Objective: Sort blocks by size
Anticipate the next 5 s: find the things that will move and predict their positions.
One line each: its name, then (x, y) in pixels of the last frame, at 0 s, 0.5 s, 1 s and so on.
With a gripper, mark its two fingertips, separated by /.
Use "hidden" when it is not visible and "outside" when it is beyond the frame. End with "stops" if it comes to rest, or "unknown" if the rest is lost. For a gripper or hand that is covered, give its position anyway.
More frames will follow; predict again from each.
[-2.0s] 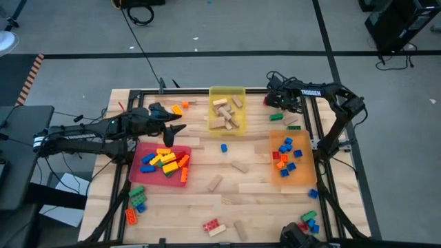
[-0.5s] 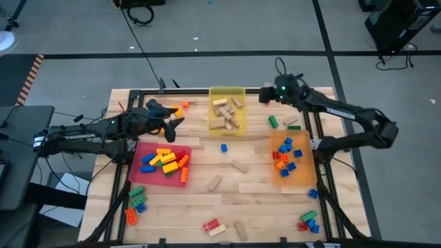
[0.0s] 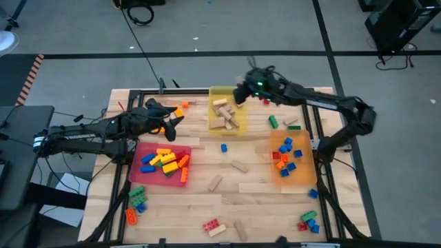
robot's left gripper: (178, 108)/(184, 116) (178, 108)/(184, 116) (178, 108)/(184, 116) (178, 108)/(184, 116) (179, 106)/(186, 114) (175, 107)/(185, 110) (166, 111)/(175, 117) (158, 124)/(161, 134) (160, 124)/(160, 133) (160, 126)/(160, 131) (157, 128)/(160, 133)
robot's right gripper: (238, 86)/(242, 84) (225, 101)/(228, 98) (227, 108)/(232, 104) (229, 100)/(237, 94) (242, 100)/(249, 93) (245, 104)/(252, 96) (242, 106)/(249, 98) stops

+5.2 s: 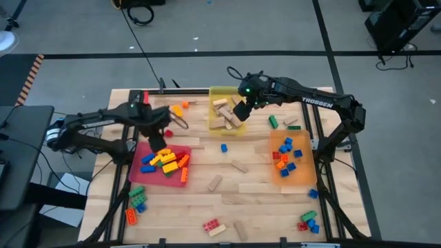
robot's left gripper: (156, 134)/(158, 139) (158, 154)/(159, 159) (155, 165)/(156, 171) (153, 166)/(155, 175) (159, 164)/(164, 175) (184, 168)/(190, 180) (210, 194)/(213, 208) (210, 210)/(217, 222) (208, 216)/(214, 228) (203, 210)/(209, 222) (207, 214)/(210, 220)
robot's right gripper: (239, 108)/(246, 102) (237, 116)/(244, 110) (236, 126)/(243, 120) (240, 139)/(246, 132) (242, 155)/(245, 149) (259, 174)/(261, 170) (271, 183)/(272, 179) stops

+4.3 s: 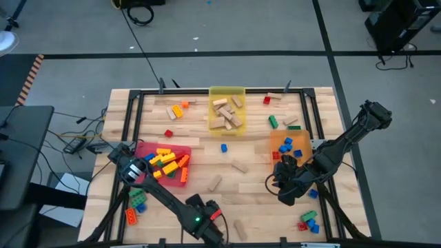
robot's left gripper: (204, 210)/(210, 223) (205, 212)/(209, 220) (211, 209)/(214, 216) (192, 177)/(195, 184) (175, 169)/(179, 175) (174, 172)/(178, 179) (174, 169)/(180, 178) (179, 171)/(184, 180) (184, 173)/(189, 182) (186, 174)/(191, 183) (188, 175)/(193, 183)
robot's right gripper: (273, 186)/(274, 182) (272, 184)/(273, 180) (271, 184)/(272, 180) (270, 184)/(270, 180) (266, 182)/(267, 178) (262, 177)/(263, 174) (260, 175)/(261, 170) (248, 184)/(248, 173) (239, 218)/(234, 203) (233, 235)/(225, 223) (224, 239)/(217, 228)

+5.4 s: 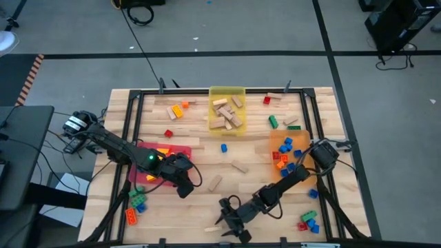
pale wooden block: (214, 229) (214, 229) (213, 229) (210, 224) (207, 200) (207, 165) (215, 131) (225, 107) (229, 117) (232, 125) (232, 125)
robot's left gripper: (188, 175)/(193, 184) (189, 175)/(194, 184) (192, 177)/(197, 185) (196, 178)/(200, 186) (197, 181)/(200, 190) (199, 150)/(201, 158) (190, 128)/(192, 137) (189, 123)/(192, 133) (188, 121)/(192, 131) (184, 124)/(187, 134) (182, 130)/(184, 140)
robot's right gripper: (221, 237)/(215, 225) (222, 235)/(216, 222) (221, 233)/(216, 223) (216, 226)/(215, 224) (209, 196)/(209, 193) (211, 166)/(212, 163) (219, 122)/(220, 120) (229, 110)/(231, 108) (229, 109)/(233, 105) (234, 122)/(237, 113) (231, 168)/(232, 155)

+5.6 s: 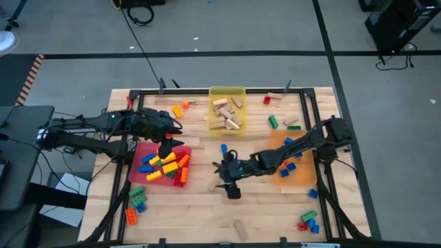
wooden block: (215, 183) (215, 183) (215, 183) (214, 168) (214, 128) (218, 111) (218, 121) stops
robot's left gripper: (182, 133)/(184, 143) (182, 134)/(184, 143) (183, 132)/(185, 142) (183, 132)/(185, 141) (183, 132)/(185, 141) (184, 128)/(187, 138) (184, 126)/(188, 135) (183, 143)/(187, 151) (174, 161)/(181, 166) (153, 186)/(161, 190) (144, 202)/(152, 206)
robot's right gripper: (216, 187)/(215, 173) (215, 190)/(211, 178) (219, 188)/(216, 179) (216, 177)/(215, 171) (213, 125)/(215, 121) (220, 115)/(224, 111) (225, 120)/(231, 114) (246, 136)/(254, 130) (261, 151)/(269, 144) (269, 155)/(275, 147) (268, 155)/(274, 146)

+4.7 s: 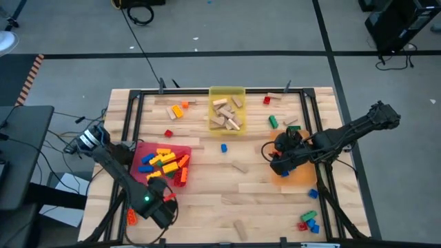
robot's left gripper: (152, 198)/(160, 202) (133, 203)/(142, 208) (138, 203)/(146, 211) (141, 208)/(149, 217) (149, 208)/(158, 216) (149, 199)/(157, 208) (146, 199)/(154, 207) (148, 203)/(156, 212) (143, 208)/(151, 217) (141, 211)/(149, 219) (141, 214)/(149, 222)
robot's right gripper: (269, 155)/(275, 147) (267, 155)/(272, 146) (262, 156)/(268, 148) (259, 156)/(265, 148) stops

